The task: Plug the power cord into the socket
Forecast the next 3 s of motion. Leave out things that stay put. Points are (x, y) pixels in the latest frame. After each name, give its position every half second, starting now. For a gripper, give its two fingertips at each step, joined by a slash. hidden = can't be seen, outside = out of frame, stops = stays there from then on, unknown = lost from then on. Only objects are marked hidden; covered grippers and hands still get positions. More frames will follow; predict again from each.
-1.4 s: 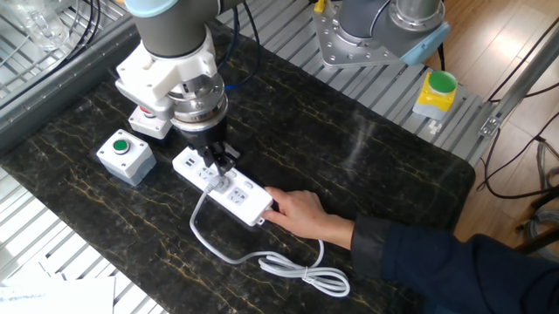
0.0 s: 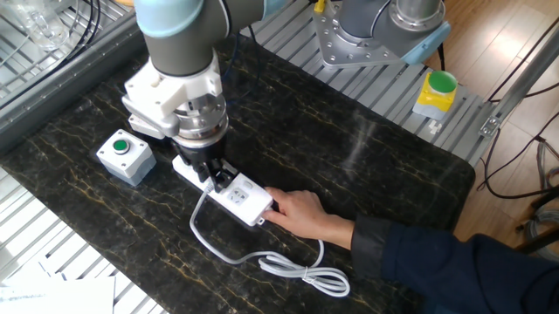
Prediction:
gripper: (221, 190)/(206, 180) (226, 187)/(212, 178) (223, 185)/(217, 181) (219, 187)/(218, 186) (227, 188)/(203, 173) (205, 166)/(204, 166) (192, 162)/(192, 161)

